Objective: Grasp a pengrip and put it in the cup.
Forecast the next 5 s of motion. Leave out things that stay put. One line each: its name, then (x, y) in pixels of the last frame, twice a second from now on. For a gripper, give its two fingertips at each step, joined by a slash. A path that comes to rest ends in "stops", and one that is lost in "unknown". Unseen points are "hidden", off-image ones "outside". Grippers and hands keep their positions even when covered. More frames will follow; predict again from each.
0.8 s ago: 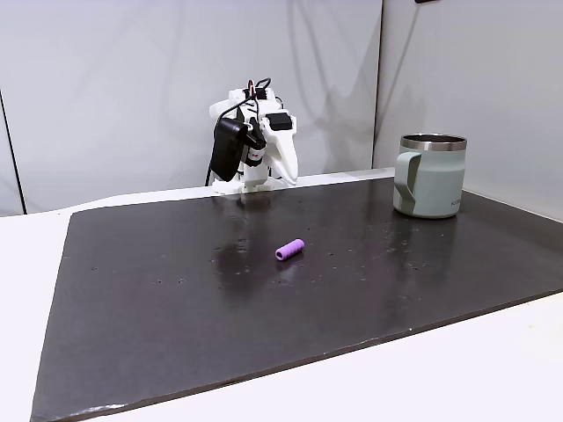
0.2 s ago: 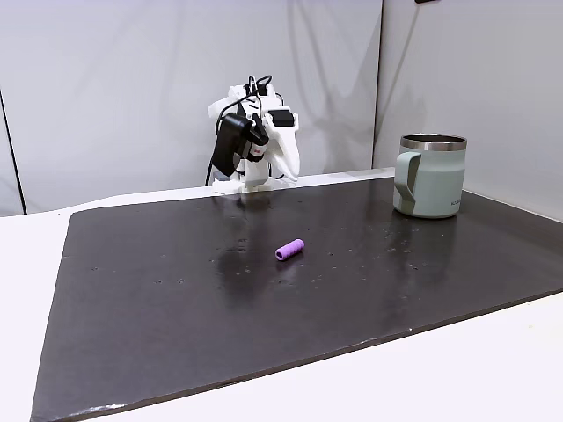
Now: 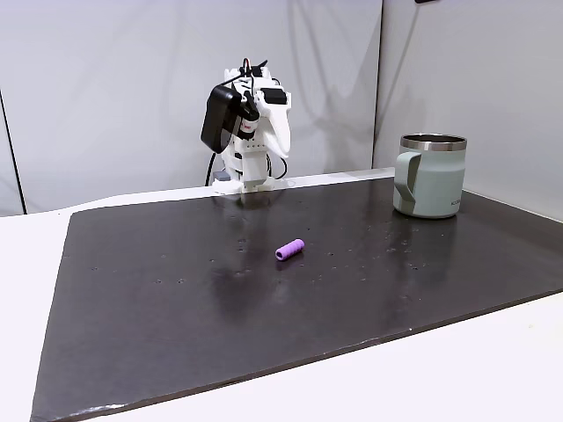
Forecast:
purple pen grip: (289, 250) (289, 250) (289, 250) (289, 250) (289, 250) (289, 250) (287, 248) (297, 219) (354, 146) (400, 113) (435, 98)
white robot gripper: (283, 157)/(288, 156) (273, 167)/(280, 164) (263, 177)/(272, 172) (264, 196)/(279, 192) (268, 227)/(286, 227) (277, 245)/(297, 250) (282, 247)/(294, 251) (294, 217)/(303, 221) (349, 145)/(360, 147) (395, 112)/(405, 112) (429, 97)/(441, 93)

